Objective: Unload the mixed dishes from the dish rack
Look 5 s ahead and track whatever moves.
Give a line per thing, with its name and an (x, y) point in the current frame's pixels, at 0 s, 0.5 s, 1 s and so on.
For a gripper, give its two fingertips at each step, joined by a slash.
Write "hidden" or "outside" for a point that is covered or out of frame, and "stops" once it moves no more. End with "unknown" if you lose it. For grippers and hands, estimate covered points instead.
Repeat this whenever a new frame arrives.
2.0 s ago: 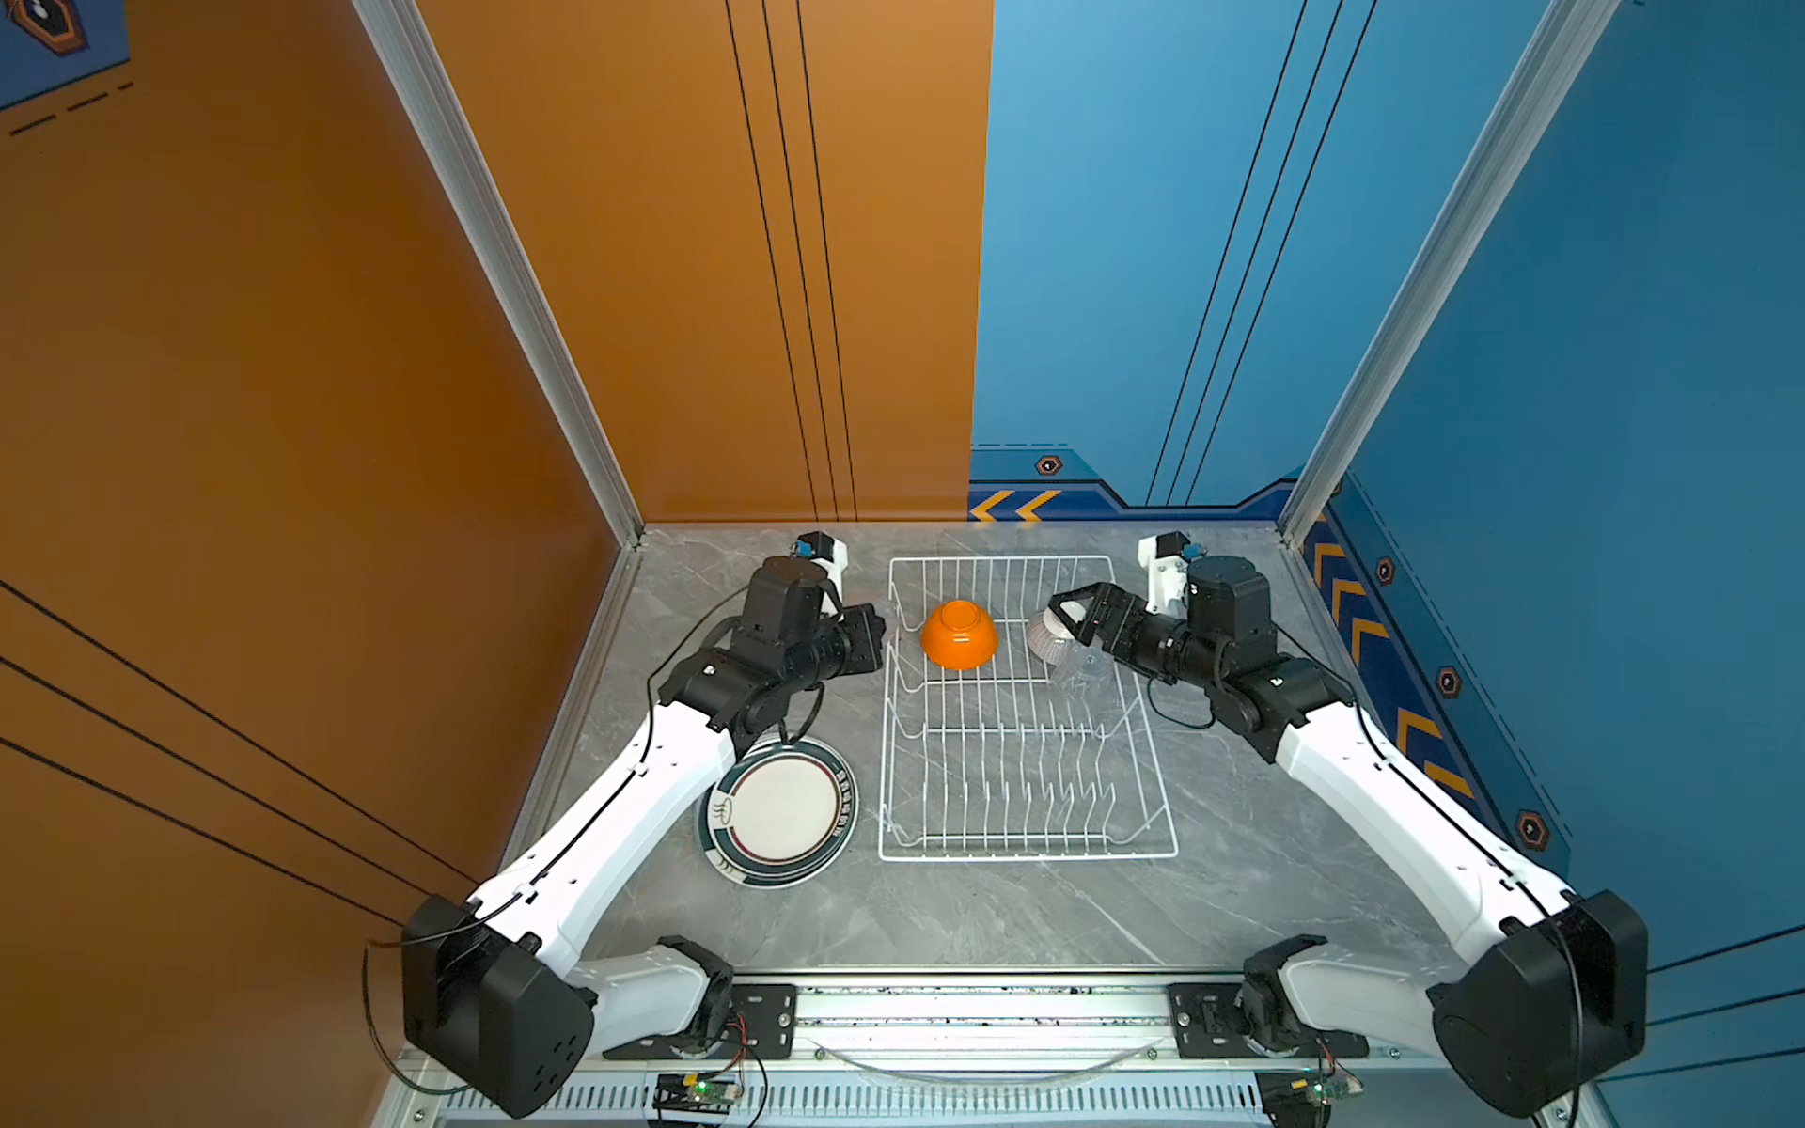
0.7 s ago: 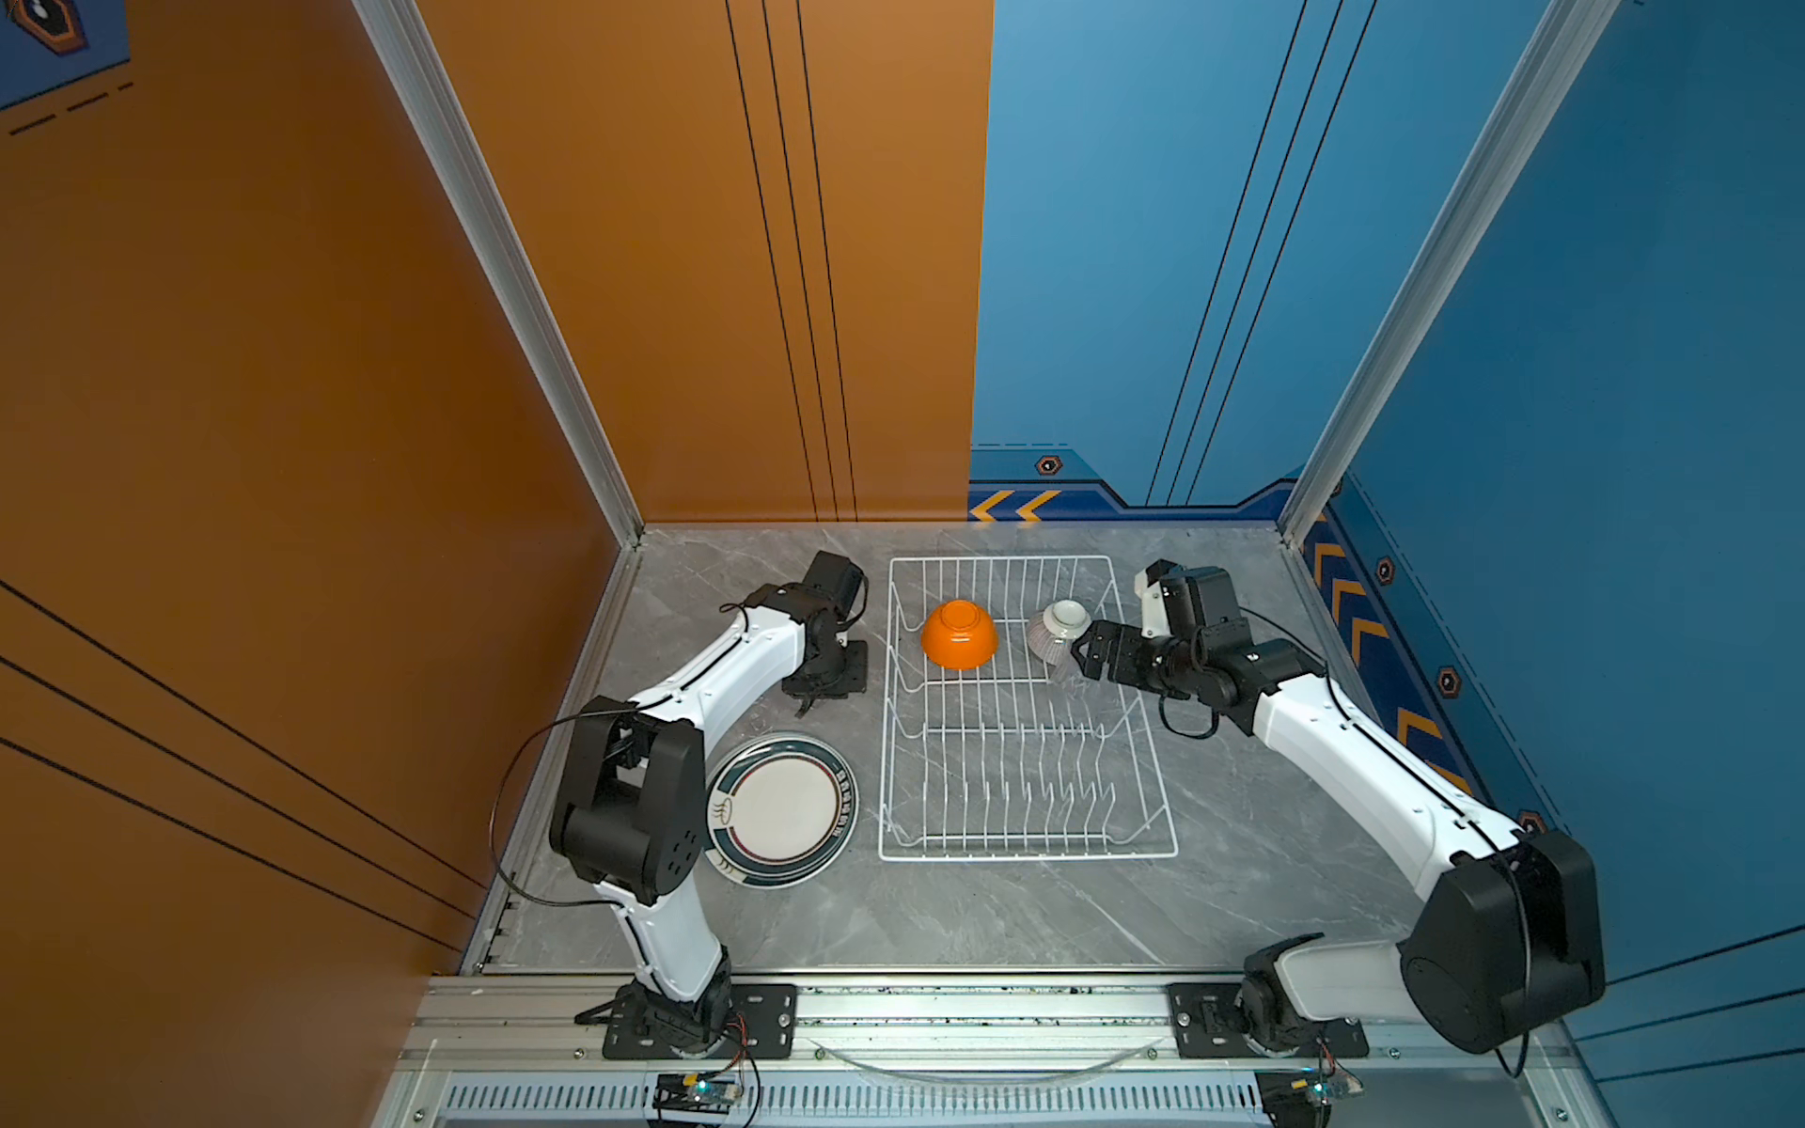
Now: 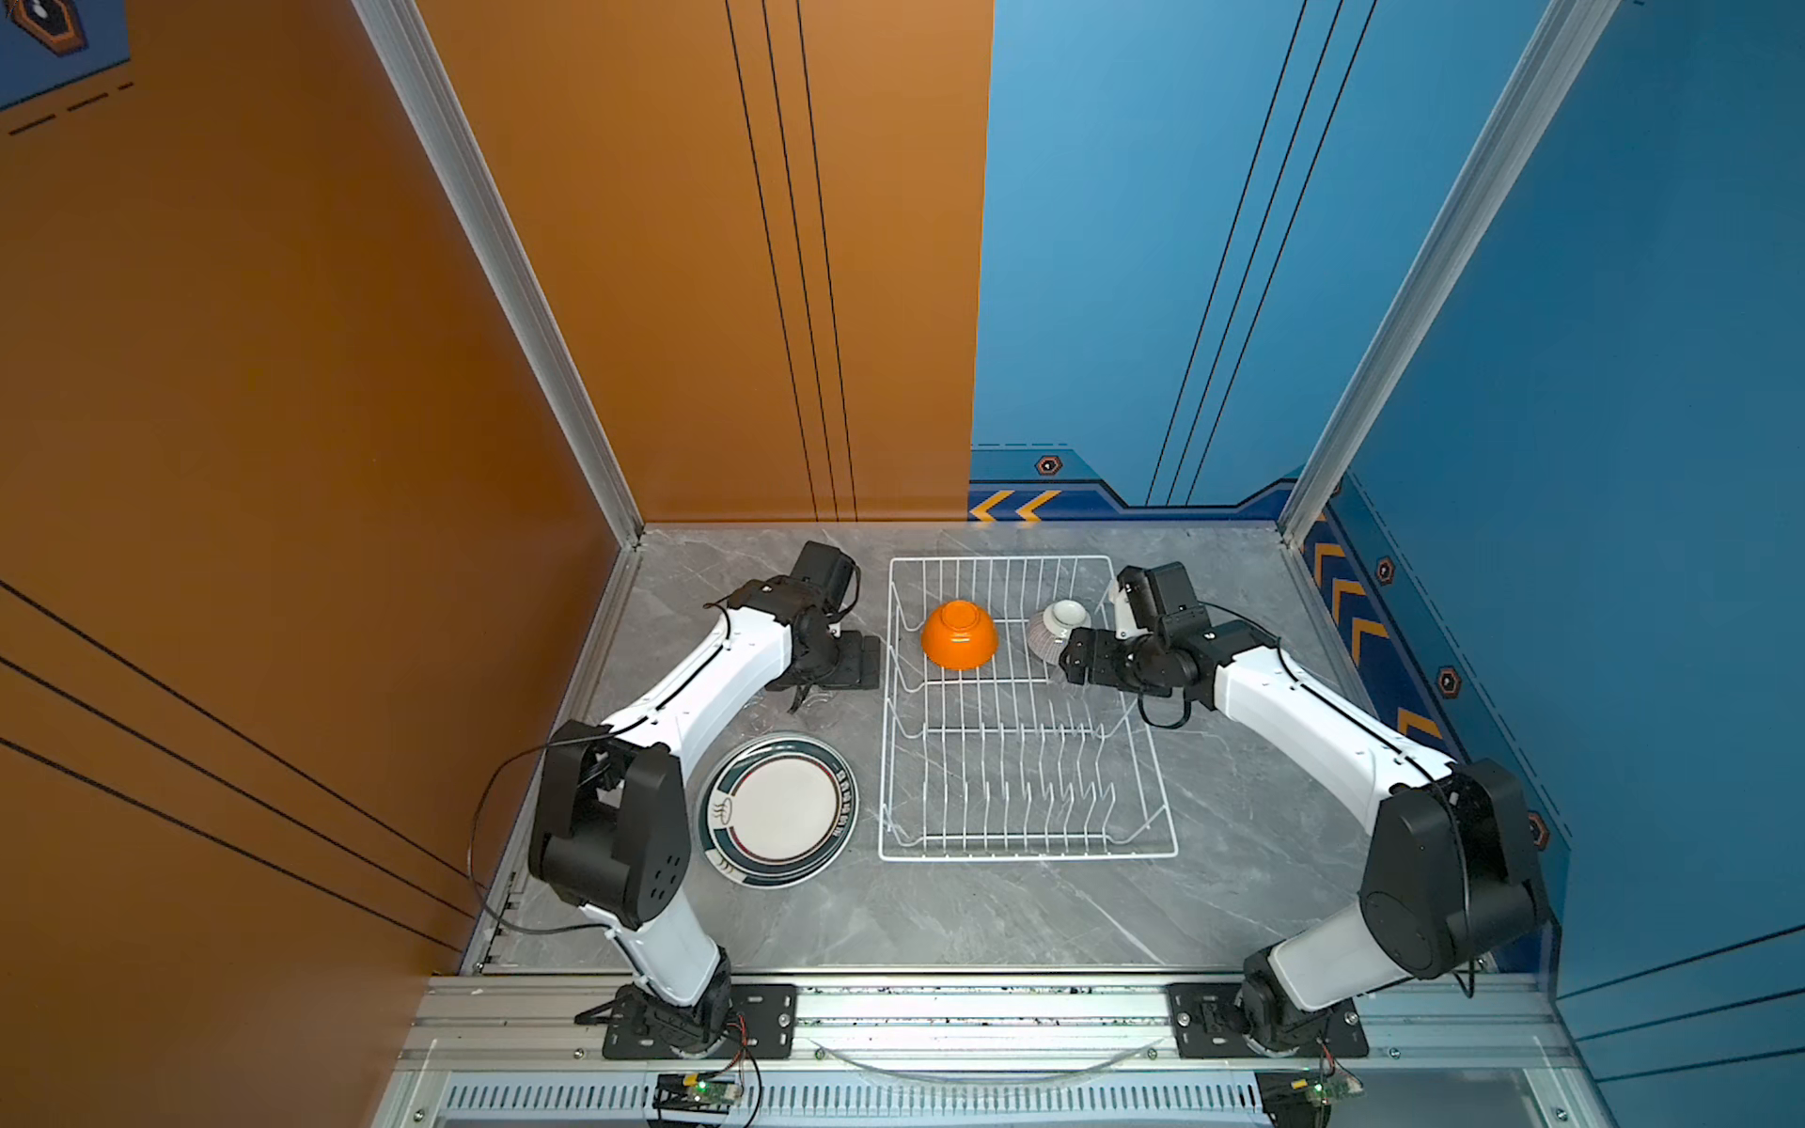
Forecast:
clear drinking glass: (1063, 668) (1063, 668) (1047, 667) (1030, 660) (1022, 648) (1021, 637) (1009, 627) (996, 622) (926, 641) (843, 667) (716, 713)
robot's left gripper: (801, 677)/(869, 676) (782, 686)/(855, 680) (786, 698)/(858, 690) (797, 701)/(865, 691) (826, 686)/(889, 673) (906, 673)/(958, 663) (965, 644)/(994, 645) (979, 634)/(994, 636) (997, 635)/(999, 636) (911, 637)/(915, 637) (686, 702)/(691, 700)
robot's right gripper: (1062, 660)/(1121, 670) (1051, 662)/(1101, 667) (1038, 662)/(1083, 660) (1024, 663)/(1068, 665) (1018, 633)/(1059, 643) (1021, 617)/(1052, 636) (1008, 605)/(1029, 628) (1006, 598)/(1022, 623) (1011, 590)/(1022, 618) (1021, 607)/(1051, 642) (1040, 625)/(1087, 651)

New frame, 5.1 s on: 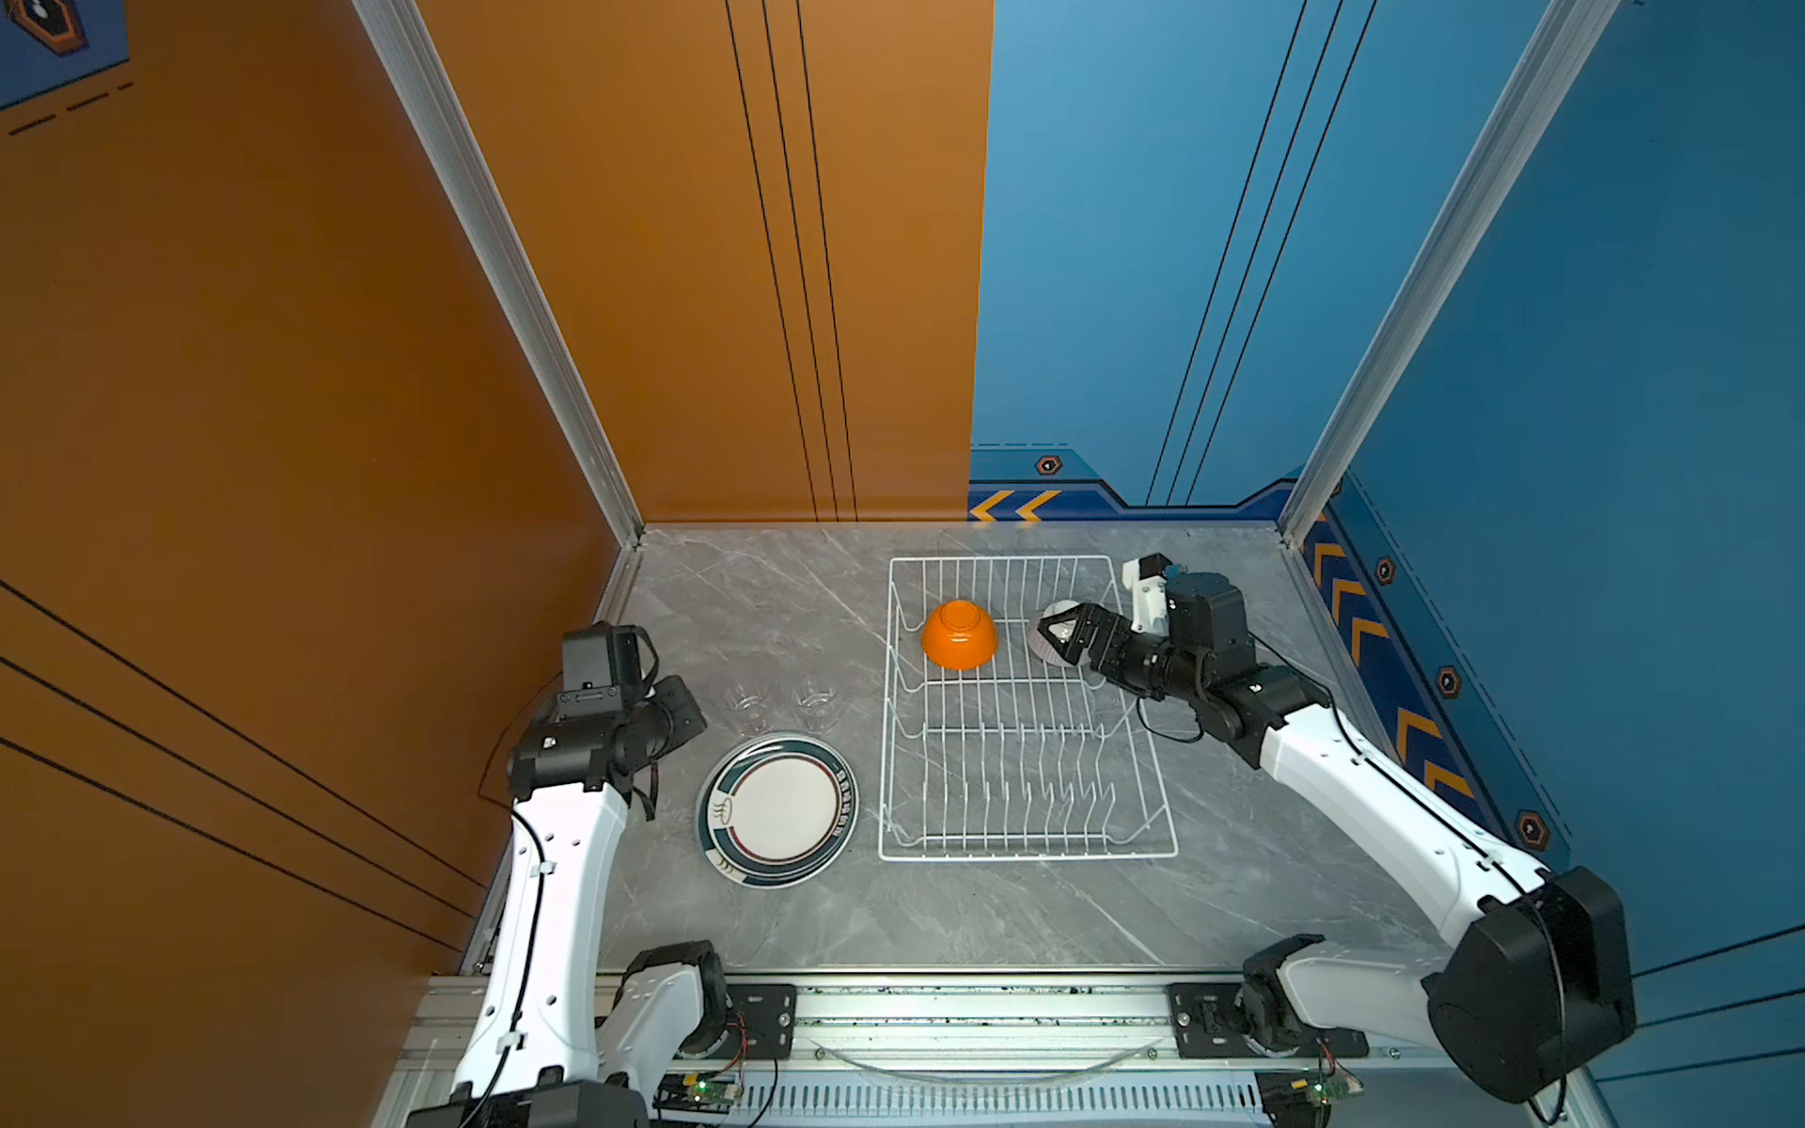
robot's left gripper: (673, 716)/(678, 714) (679, 697)/(683, 695) (684, 694)/(693, 688) (657, 689)/(719, 653) (707, 665)/(773, 635) (815, 663)/(881, 653) (827, 662)/(892, 654) (832, 660)/(895, 651) (843, 661)/(904, 652) stops
robot's right gripper: (1042, 626)/(1089, 651) (1053, 637)/(1105, 658) (1054, 653)/(1107, 673) (1052, 660)/(1107, 681) (1025, 632)/(1080, 648) (976, 633)/(1027, 643) (967, 632)/(1017, 644) (962, 625)/(1003, 642) (954, 614)/(994, 638) (943, 619)/(983, 642) (943, 614)/(980, 634)

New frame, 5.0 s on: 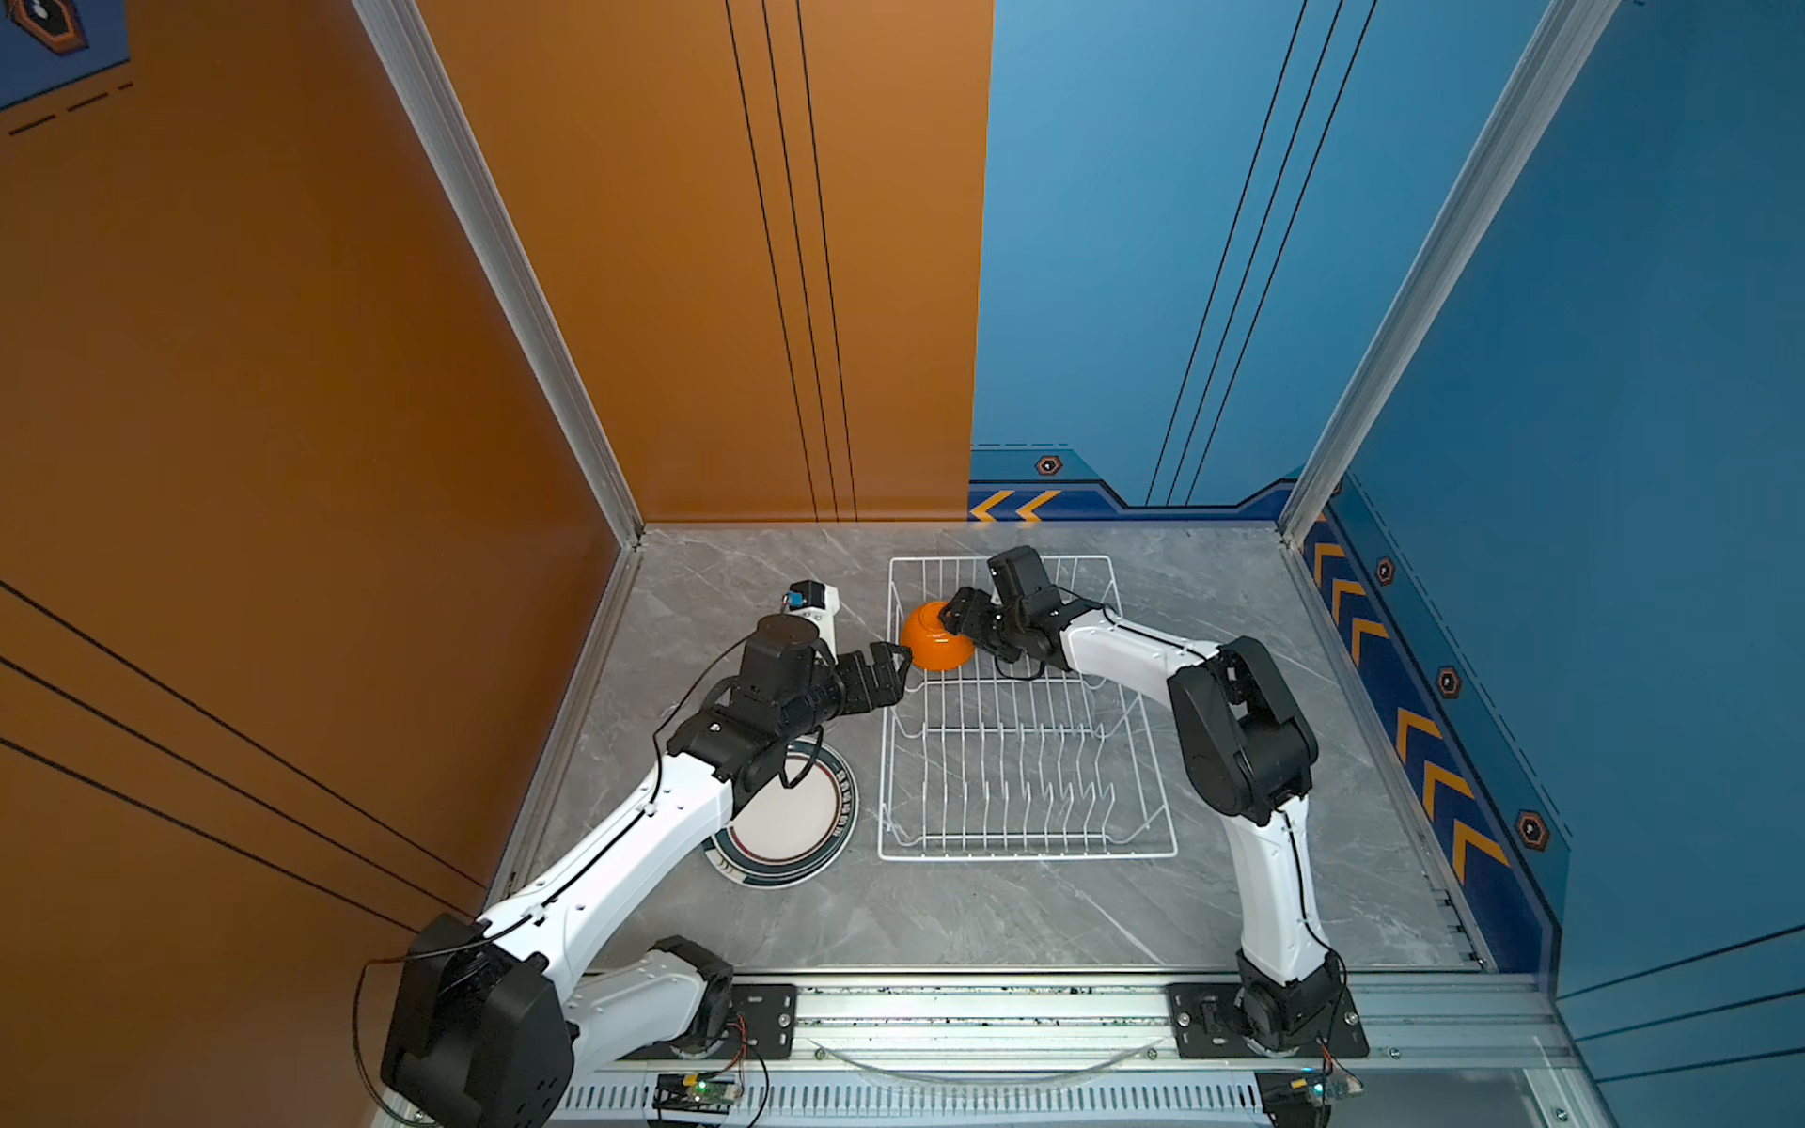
orange bowl with white inside: (939, 634) (955, 639) (967, 642) (967, 640) (967, 640) (967, 638) (968, 634) (975, 633) (985, 626) stops
robot's left gripper: (849, 664)/(910, 654) (856, 669)/(915, 659) (862, 673)/(921, 661) (864, 674)/(922, 661) (867, 678)/(925, 664) (870, 677)/(927, 664) (880, 669)/(936, 655) (898, 647)/(955, 634) (924, 631)/(978, 616) (956, 632)/(1003, 609) (966, 626)/(1006, 606)
robot's right gripper: (943, 614)/(980, 634) (966, 621)/(1002, 639) (976, 622)/(1009, 643) (979, 618)/(1009, 640) (978, 618)/(1012, 643) (984, 615)/(1010, 636) (991, 619)/(1011, 634) (1015, 622)/(1026, 632) stops

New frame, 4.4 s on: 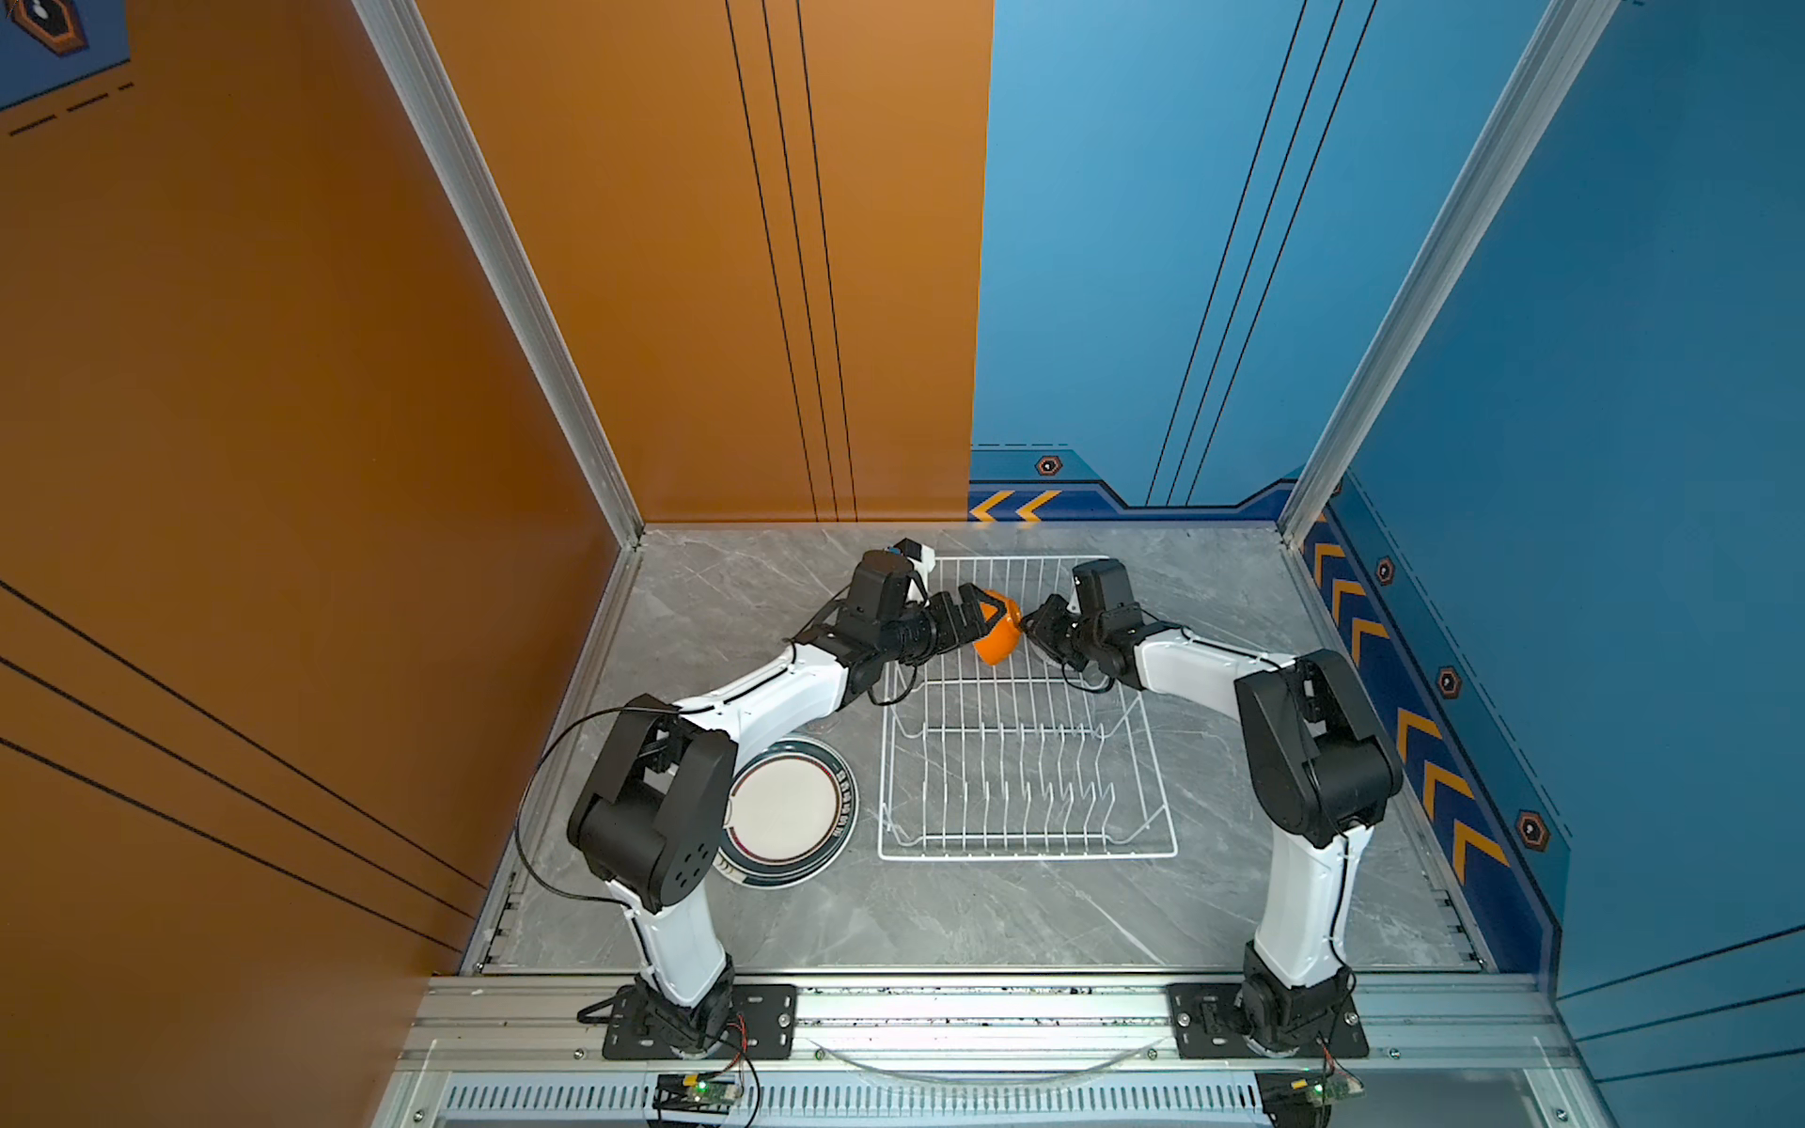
robot's left gripper: (956, 630)/(1003, 607) (964, 626)/(1006, 605) (977, 619)/(1005, 605) (990, 616)/(1007, 607) (1004, 603)/(1017, 598) (990, 620)/(1014, 615) (991, 640)/(1025, 646) (977, 653)/(1001, 663) (968, 642)/(982, 649) (969, 642)/(972, 644) (978, 589)/(982, 591)
robot's right gripper: (1023, 625)/(1035, 634) (1024, 625)/(1035, 634) (1024, 625)/(1035, 634) (1024, 617)/(1041, 633) (1019, 632)/(1058, 658) (1041, 624)/(1085, 649) (1081, 614)/(1129, 641) (1159, 634)/(1213, 667) (1190, 670)/(1250, 707) (1201, 679)/(1262, 718) (1190, 650)/(1252, 689)

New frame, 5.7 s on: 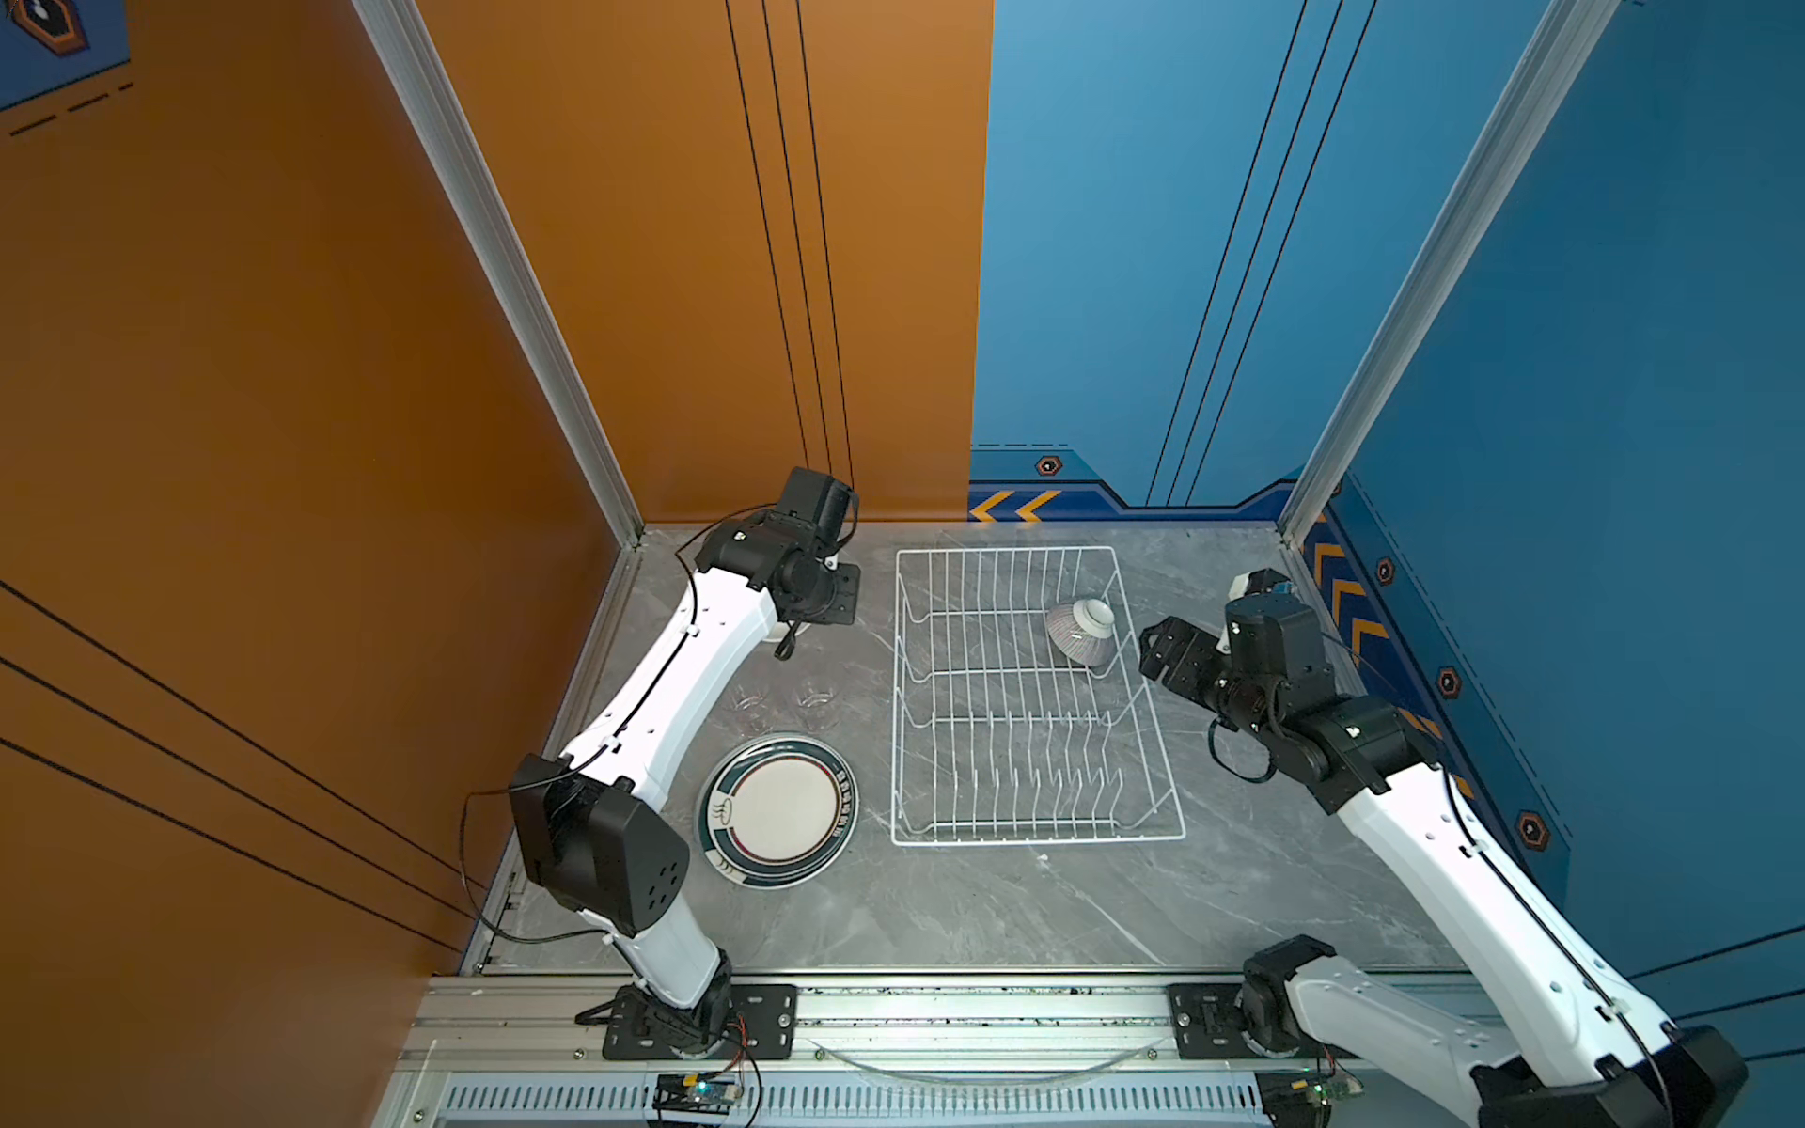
robot's left gripper: (824, 600)/(829, 601) (807, 563)/(811, 562) (810, 594)/(814, 594) (812, 603)/(816, 603) (802, 605)/(833, 605) (782, 565)/(853, 564) (900, 581)/(967, 575) (1027, 608)/(1063, 596) (1041, 611)/(1075, 597) (1042, 623)/(1077, 606) (1052, 630)/(1083, 610)
robot's right gripper: (1144, 635)/(1206, 666) (1091, 630)/(1157, 650) (1062, 630)/(1128, 643) (1047, 628)/(1111, 639) (1051, 632)/(1118, 642) (1050, 624)/(1117, 625) (1083, 627)/(1156, 641) (1150, 673)/(1213, 699) (1186, 661)/(1244, 696) (1197, 661)/(1254, 698) (1202, 662)/(1258, 702)

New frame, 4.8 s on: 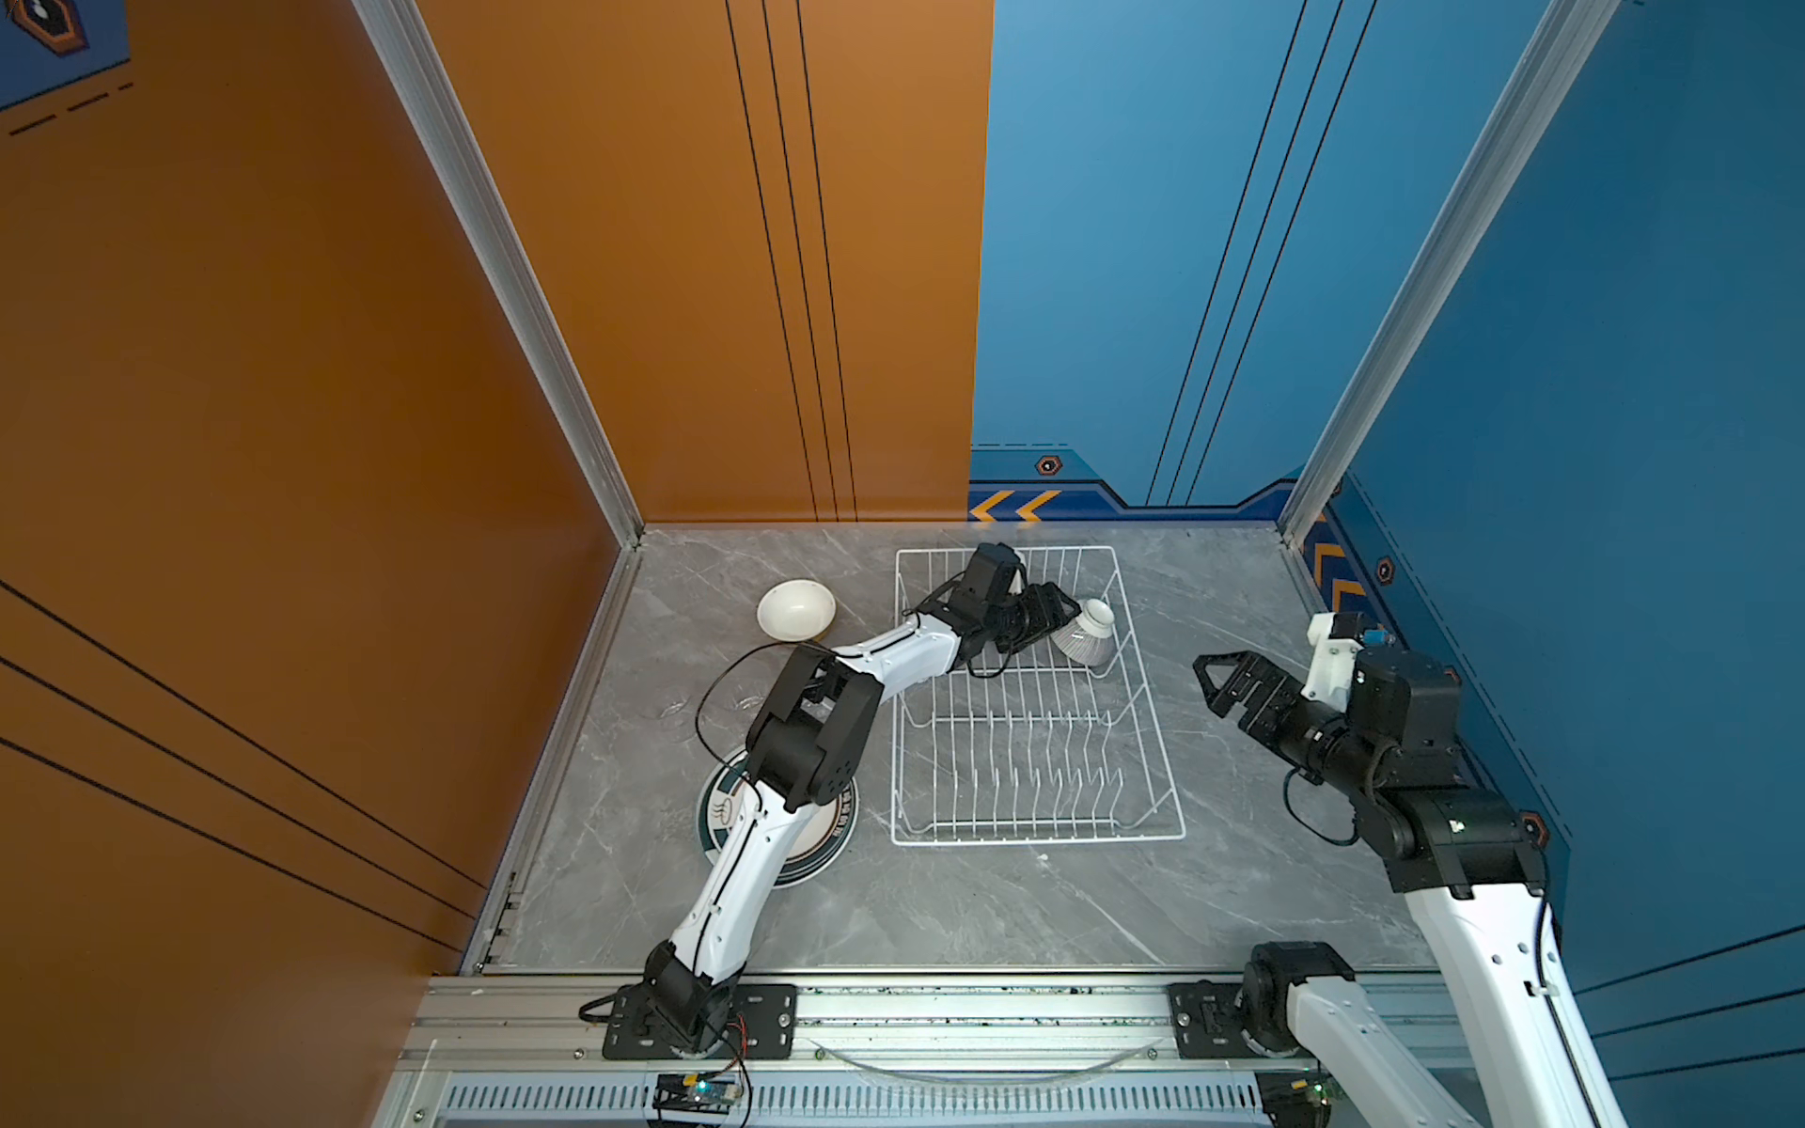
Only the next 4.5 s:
pale grey bowl: (1083, 629) (1093, 627) (1103, 630) (1104, 630) (1100, 630) (1082, 629) (1044, 612) (958, 589) (833, 584) (801, 600)
robot's left gripper: (1048, 626)/(1081, 607) (1060, 622)/(1088, 603) (1098, 616)/(1118, 601) (1117, 613)/(1126, 606) (1122, 609)/(1125, 607) (1104, 615)/(1108, 614) (1080, 587)/(1084, 586) (994, 568)/(999, 568) (849, 553)/(855, 551) (825, 579)/(830, 578)
robot's right gripper: (1198, 662)/(1254, 701) (1201, 666)/(1257, 707) (1204, 669)/(1259, 711) (1203, 669)/(1258, 712) (1204, 671)/(1258, 714) (1202, 673)/(1255, 717) (1158, 663)/(1209, 703) (1122, 655)/(1177, 690) (1119, 655)/(1175, 689) (1149, 646)/(1206, 685)

